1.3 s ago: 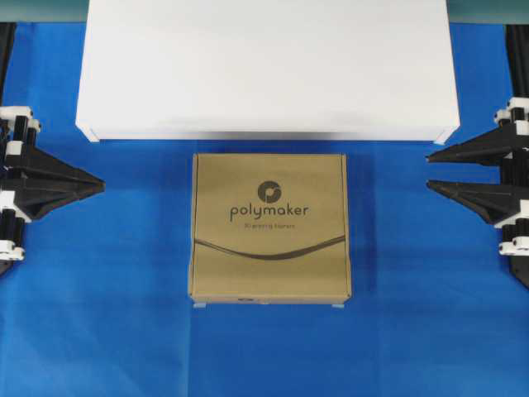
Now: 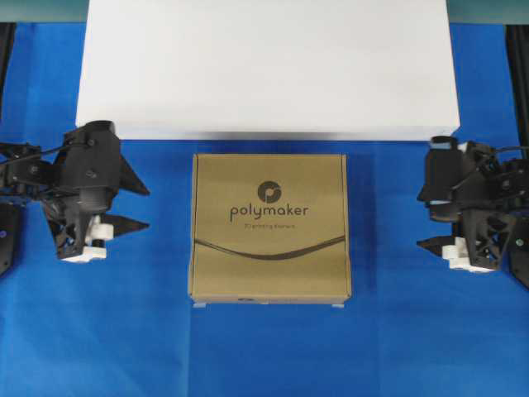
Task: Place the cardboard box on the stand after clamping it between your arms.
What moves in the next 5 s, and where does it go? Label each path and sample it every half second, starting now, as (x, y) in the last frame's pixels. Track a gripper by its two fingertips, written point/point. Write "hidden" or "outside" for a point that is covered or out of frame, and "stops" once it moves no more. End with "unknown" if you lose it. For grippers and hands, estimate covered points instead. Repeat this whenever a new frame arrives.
brown cardboard box: (269, 228) (269, 228) (268, 228) (266, 228) (267, 224) (270, 206) (272, 181) (272, 155) (274, 121) (275, 81) (273, 43)
robot's left gripper: (156, 188)/(154, 228) (168, 189)/(168, 243) (194, 197)/(193, 248) (205, 199)/(205, 249) (211, 196)/(211, 246) (204, 163)/(205, 222) (201, 141)/(203, 203) (203, 102)/(212, 159) (212, 71)/(221, 128) (217, 28)/(226, 84) outside/(224, 44)
robot's right gripper: (412, 245)/(412, 205) (390, 254)/(392, 203) (349, 251)/(352, 202) (326, 251)/(330, 203) (327, 250)/(330, 201) (340, 231)/(345, 175) (345, 210)/(350, 152) (337, 179)/(342, 124) (341, 146)/(343, 93) (339, 111)/(343, 61) (328, 64)/(332, 17)

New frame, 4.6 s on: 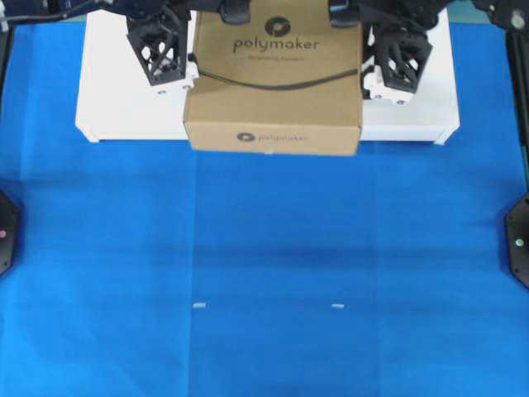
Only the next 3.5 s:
brown cardboard box: (275, 72) (272, 36) (275, 35) (276, 46) (276, 50) stops
robot's left gripper: (216, 20)/(226, 76) outside/(225, 41) outside/(231, 38) (206, 6)/(221, 56) (191, 11)/(205, 60) outside/(176, 52) (143, 37)/(157, 99) (159, 92)/(166, 158)
robot's right gripper: (336, 103)/(339, 54) (327, 60)/(330, 13) (330, 59)/(333, 15) (335, 70)/(339, 26) (350, 68)/(356, 26) (386, 71)/(397, 27) (389, 103)/(402, 52) (404, 134)/(418, 77)

